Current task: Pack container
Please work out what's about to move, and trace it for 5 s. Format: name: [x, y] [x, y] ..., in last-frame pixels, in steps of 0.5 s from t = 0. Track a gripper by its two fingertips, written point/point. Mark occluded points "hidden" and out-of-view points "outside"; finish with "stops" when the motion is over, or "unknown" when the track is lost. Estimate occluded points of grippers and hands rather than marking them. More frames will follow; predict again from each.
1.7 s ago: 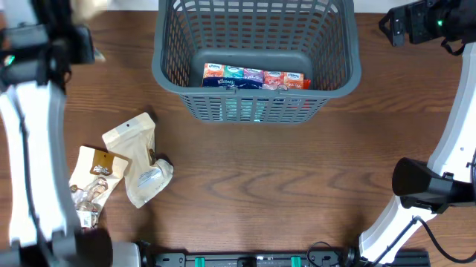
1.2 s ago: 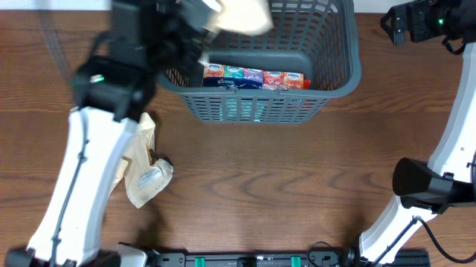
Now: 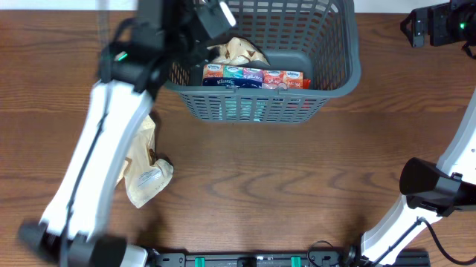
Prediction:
beige pouch with clear window: [139, 159] [139, 159] [139, 159] [139, 159] [139, 159] [139, 159] [138, 158] [134, 157] [130, 156] [127, 148] [124, 137]
robot's left gripper: [186, 2]/[208, 38] [69, 75]/[115, 84] [95, 138]/[134, 129] [102, 150]/[139, 136] [118, 156]/[151, 140] [127, 164]/[162, 151] [126, 168]/[160, 153] [130, 182]/[163, 167] [113, 177]/[144, 158] [118, 176]/[148, 156] [128, 164]/[143, 154]
robot's right gripper: [408, 24]/[456, 14] [408, 24]/[455, 14] [406, 24]/[454, 15] [405, 26]/[452, 16] [403, 27]/[450, 18] [403, 27]/[449, 18] [403, 27]/[449, 18] [403, 27]/[449, 18] [402, 30]/[448, 21] stops

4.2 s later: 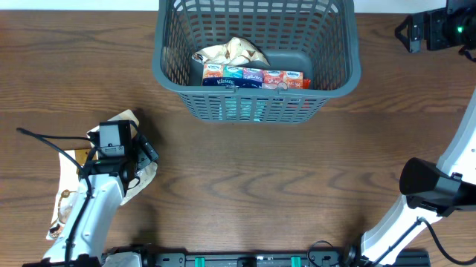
beige pouch with clear window: [128, 155] [126, 144] [124, 133] [107, 84] [169, 32] [264, 27] [251, 65] [251, 57] stops
robot's left gripper: [113, 169]/[143, 149] [119, 174]/[148, 154] [131, 150]/[136, 147] [110, 92]/[111, 91] outside [246, 32]/[247, 33] [239, 45]/[245, 66] [192, 2]/[214, 38] [31, 91]/[90, 95] [12, 189]/[70, 168] [50, 204]/[98, 187]

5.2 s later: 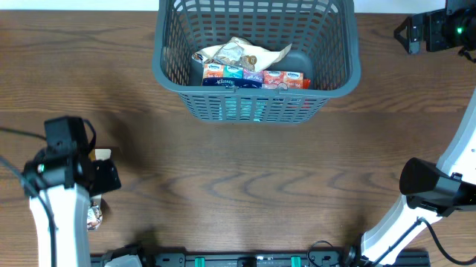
printed mushroom pouch with brown label: [80, 192] [80, 192] [80, 192] [80, 191] [82, 189] [84, 183] [77, 160] [67, 83] [165, 30] [227, 33] [226, 44]
robot's left gripper: [58, 194]/[103, 181] [70, 189]/[111, 178] [64, 203]/[101, 184] [60, 207]/[97, 189] [72, 204]/[101, 191] [88, 192]/[90, 191] [77, 159]/[80, 158] [69, 73]/[71, 73] [178, 6]/[180, 7] [223, 22]/[224, 23] [211, 39]/[231, 65]

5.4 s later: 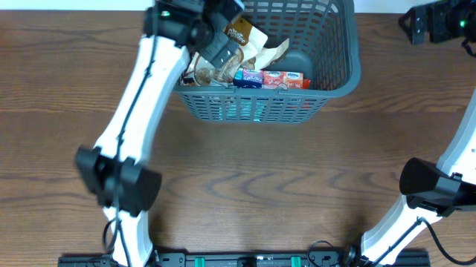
robot's left gripper: [192, 17]/[222, 45] [104, 6]/[154, 21] [55, 34]/[107, 37] [62, 71]/[113, 74] [82, 117]/[128, 119] stops
robot's right gripper: [407, 16]/[454, 4] outside outside [384, 25]/[432, 24] [379, 45]/[430, 45] [363, 71]/[416, 68] [352, 87]/[400, 89] [334, 78]/[377, 79] [335, 98]/[377, 98] [326, 139]/[364, 138] [336, 139]/[375, 142]

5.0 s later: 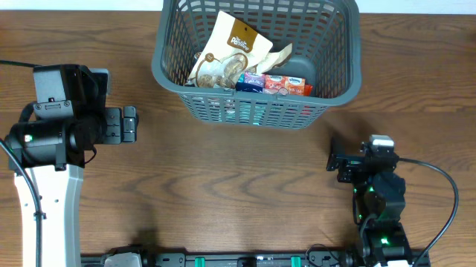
robot's left gripper: [82, 118]/[129, 120] [82, 118]/[129, 120] [82, 118]/[129, 120] [82, 118]/[129, 120] [82, 118]/[129, 120] [82, 118]/[129, 120] [81, 118]/[128, 120] [75, 54]/[129, 63] [83, 78]/[136, 86] [95, 113]/[144, 120] [104, 140]/[148, 140]
robot's right gripper: [336, 139]/[375, 142] [341, 143]/[380, 149] stops

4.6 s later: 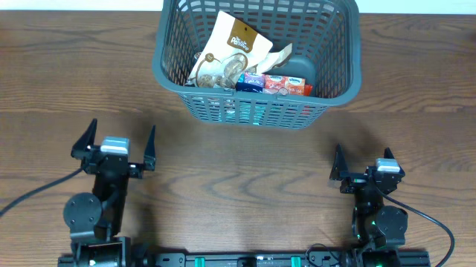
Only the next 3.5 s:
robot's left gripper: [96, 118]/[145, 124] [106, 143]/[149, 142] [112, 153]/[152, 150] [119, 152]/[159, 151] stops

